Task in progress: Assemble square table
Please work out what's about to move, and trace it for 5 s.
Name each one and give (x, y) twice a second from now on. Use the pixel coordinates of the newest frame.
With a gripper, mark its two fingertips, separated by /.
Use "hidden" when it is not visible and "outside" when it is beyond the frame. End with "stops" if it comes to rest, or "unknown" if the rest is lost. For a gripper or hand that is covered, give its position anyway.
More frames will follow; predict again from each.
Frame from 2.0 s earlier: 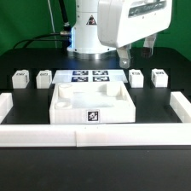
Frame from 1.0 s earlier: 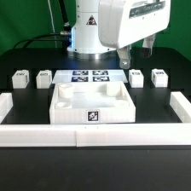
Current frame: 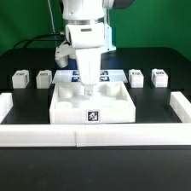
white square tabletop: (93, 102) (93, 103) (95, 103) (99, 105) (133, 110) (141, 111) stops
gripper: (89, 95)/(86, 84) (88, 91)/(87, 87) (87, 90)/(87, 89) (89, 90)/(89, 89) (126, 97)/(126, 96) (132, 98)/(131, 96) (133, 103)/(129, 92) (132, 103)/(129, 91) (140, 88)/(142, 78) (152, 79)/(160, 71) (150, 77)/(171, 71)

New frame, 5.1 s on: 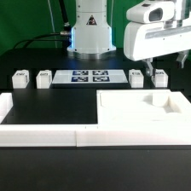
white table leg with tags: (160, 78) (160, 78) (160, 78) (160, 78) (162, 78) (163, 78) (162, 74) (158, 60) (163, 52) (171, 51) (175, 52)
gripper: (154, 75)/(176, 69) (159, 74)/(183, 69) (153, 74)/(178, 72) (151, 74)/(175, 72) (154, 78)/(177, 79) (159, 79)/(172, 79) (160, 78)/(171, 79) (151, 52)/(163, 52) (156, 55)/(169, 54) (167, 47)/(182, 45) (165, 46)/(182, 44)

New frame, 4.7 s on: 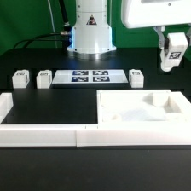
white table leg with tags: (174, 51) (176, 52) (178, 58) (179, 81) (179, 89) (180, 98) (179, 99) (178, 100) stops
gripper: (169, 48)/(184, 46) (175, 38)/outside (172, 54)/(189, 52) (174, 72)/outside (175, 81)/outside (175, 88)/(189, 86) (174, 91)/(189, 88) (165, 92)/outside (164, 92)/outside (159, 85)/outside (160, 90)/outside

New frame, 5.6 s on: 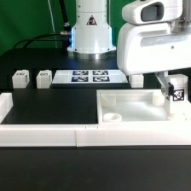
gripper: (170, 95)/outside (170, 94)/(188, 93) (165, 94)/(180, 97) (166, 92)/(175, 98) (166, 88)/outside (165, 91)/outside (168, 93)/outside (172, 92)/(189, 93) (175, 92)/(187, 96) (181, 91)/(188, 97) (170, 90)/outside

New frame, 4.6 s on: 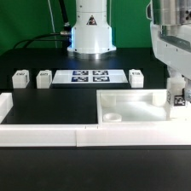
gripper: (180, 91)/(189, 97) (169, 90)/outside (163, 95)/outside (170, 95)/outside (174, 94)/(188, 97) (179, 94)/(185, 99) (165, 95)/outside (162, 97)/outside (171, 98)/outside (171, 97)/(185, 100) (172, 96)/(180, 100)

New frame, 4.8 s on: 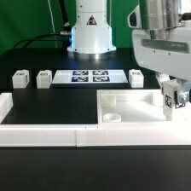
gripper: (171, 96)/(180, 100) (176, 95)/(182, 100) (180, 94)/(182, 101) (167, 94)/(189, 102) (160, 95)/outside (171, 96)/(188, 97) (174, 95)/(184, 99) (181, 95)/(183, 101) (181, 95)/(180, 101) (186, 78)/(187, 89) (188, 68)/(189, 77)

